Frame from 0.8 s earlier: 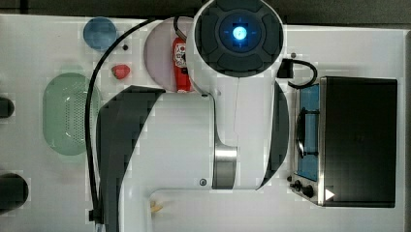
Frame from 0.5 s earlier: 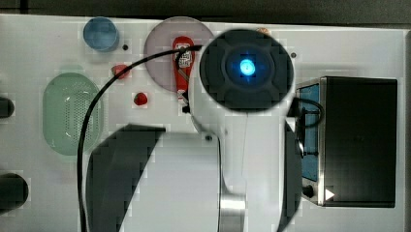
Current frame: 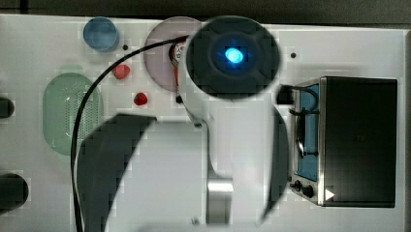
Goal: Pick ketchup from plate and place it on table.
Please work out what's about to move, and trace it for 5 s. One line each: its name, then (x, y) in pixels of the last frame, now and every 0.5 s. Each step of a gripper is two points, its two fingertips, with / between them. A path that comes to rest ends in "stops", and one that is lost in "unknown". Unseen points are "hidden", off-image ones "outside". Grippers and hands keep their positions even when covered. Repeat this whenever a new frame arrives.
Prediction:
red ketchup bottle: (183, 65) hidden hidden hidden hidden hidden hidden hidden hidden (220, 80) (223, 122)
gripper: (229, 131)/(196, 100) (211, 112)/(181, 92) (204, 92)/(174, 82) (199, 81)/(171, 75) (198, 77)/(172, 74) (197, 71)/(173, 69) (193, 65)/(175, 64) (196, 65)/(177, 63) (200, 54)/(177, 48) (230, 81)/(207, 74) (231, 133)/(212, 126)

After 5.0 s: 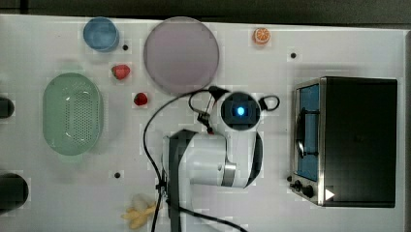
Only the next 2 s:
gripper: (231, 130)/(212, 123) (226, 152)/(208, 146) (228, 146)/(203, 137) (232, 122)/(205, 105) (238, 118)/(206, 88)

